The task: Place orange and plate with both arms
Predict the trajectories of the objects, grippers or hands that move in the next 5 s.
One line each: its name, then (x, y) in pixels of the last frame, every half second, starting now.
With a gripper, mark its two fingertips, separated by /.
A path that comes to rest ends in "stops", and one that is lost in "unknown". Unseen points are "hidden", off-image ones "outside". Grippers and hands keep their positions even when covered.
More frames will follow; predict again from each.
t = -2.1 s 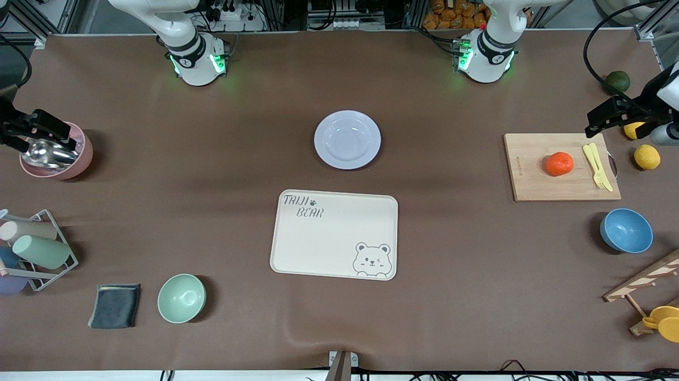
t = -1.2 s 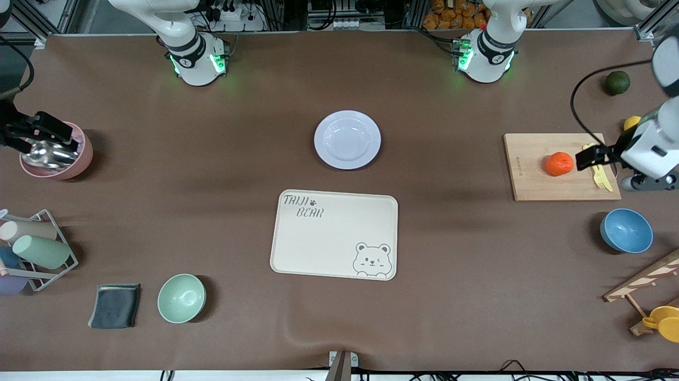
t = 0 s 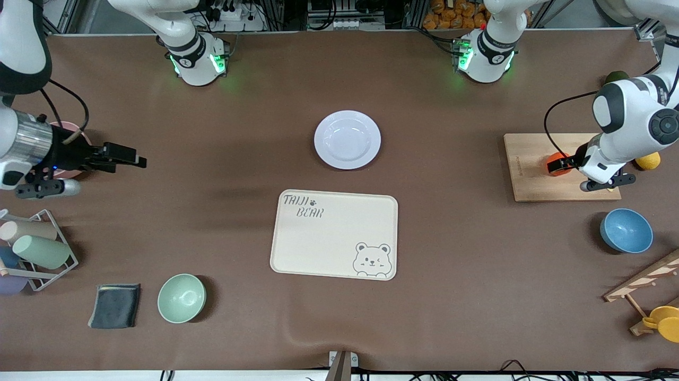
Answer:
orange: (559, 164) (559, 164) (559, 164) (558, 166) (536, 179) (477, 168) (412, 150) hidden hidden hidden hidden
robot's left gripper: (551, 170)/(579, 164) (553, 169)/(580, 163) (548, 168)/(575, 162) (550, 170)/(570, 165) (528, 183)/(549, 181) (467, 173)/(490, 169) (393, 153)/(415, 148) (353, 141)/(373, 135) (340, 151)/(358, 144) (332, 155)/(356, 145) (355, 181)/(383, 168)
robot's right gripper: (117, 168)/(145, 164) (155, 163)/(178, 158) (195, 165)/(215, 161) (205, 167)/(224, 165) (206, 169)/(225, 166) (216, 171)/(232, 167) (231, 173)/(247, 168) (242, 175)/(255, 169) (250, 173)/(261, 166) (264, 166)/(276, 160) (274, 165)/(285, 156)

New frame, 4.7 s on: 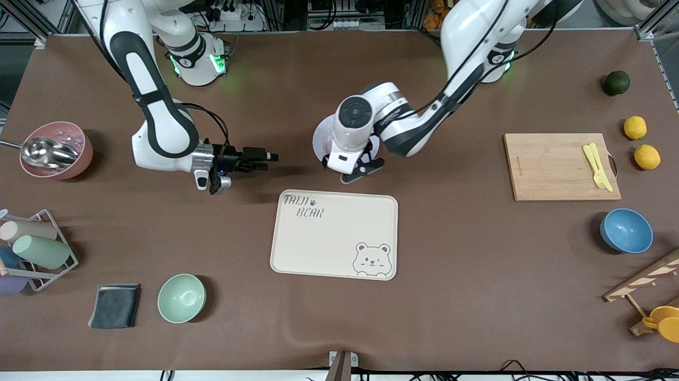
orange: hidden (343, 149) (343, 149) (343, 149) (345, 150) (348, 152) (356, 149) (360, 156) (367, 158) (358, 184) (349, 211)
white plate: (346, 141) (346, 141) (346, 141) (346, 141) (348, 141) (349, 141) (351, 143) (355, 147) (359, 148) (351, 175) (342, 202)
robot's left gripper: (333, 165)/(358, 154) (390, 190)/(420, 177) (491, 210)/(528, 201) (516, 193)/(555, 186) (548, 170)/(589, 160) (563, 160)/(606, 151) (569, 154)/(613, 146) (569, 155)/(613, 146) (569, 155)/(613, 146) (564, 154)/(608, 146) (564, 155)/(607, 147)
robot's right gripper: (268, 166)/(278, 158) (285, 163)/(295, 155) (299, 163)/(307, 156) (312, 157)/(319, 151) (314, 157)/(320, 152) (319, 155)/(322, 153) (323, 156)/(324, 156) (327, 157)/(327, 157) (328, 158)/(328, 158) (302, 195)/(303, 195) (293, 232)/(293, 232)

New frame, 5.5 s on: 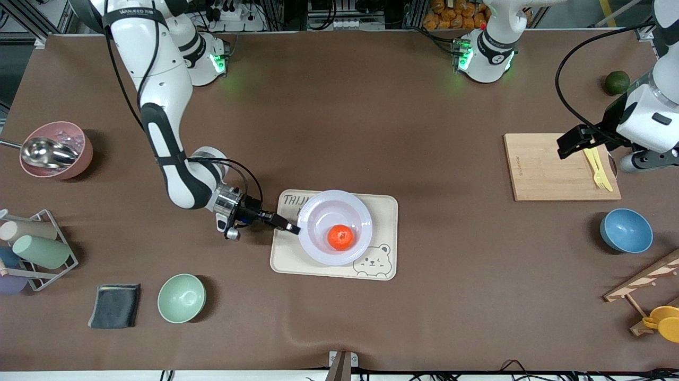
robot's left gripper: (562, 155)/(605, 148) (560, 156)/(603, 149) (559, 158)/(602, 150) (562, 158)/(605, 151) (561, 158)/(605, 151) (562, 157)/(606, 150) (558, 154)/(602, 147) (556, 146)/(601, 140) (556, 135)/(601, 129) (555, 135)/(600, 129) (576, 136)/(619, 128)
robot's right gripper: (300, 232)/(300, 231) (306, 229)/(306, 228) (302, 230)/(305, 227) (294, 230)/(299, 228) (270, 232)/(277, 231) (207, 230)/(214, 229) (159, 230)/(170, 227) (102, 225)/(129, 219) (46, 197)/(85, 190) (40, 172)/(80, 167) (29, 153)/(71, 150)

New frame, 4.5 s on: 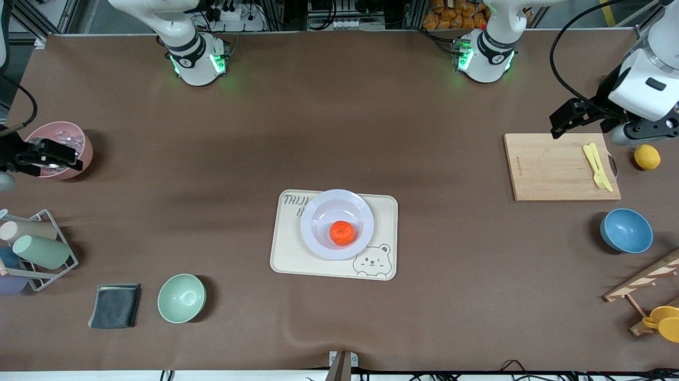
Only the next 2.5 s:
robot's left gripper: (555, 135)/(600, 129) (576, 136)/(619, 128) (573, 135)/(616, 127) stops
robot's right gripper: (40, 172)/(80, 166) (29, 153)/(71, 150) (25, 157)/(67, 156) stops

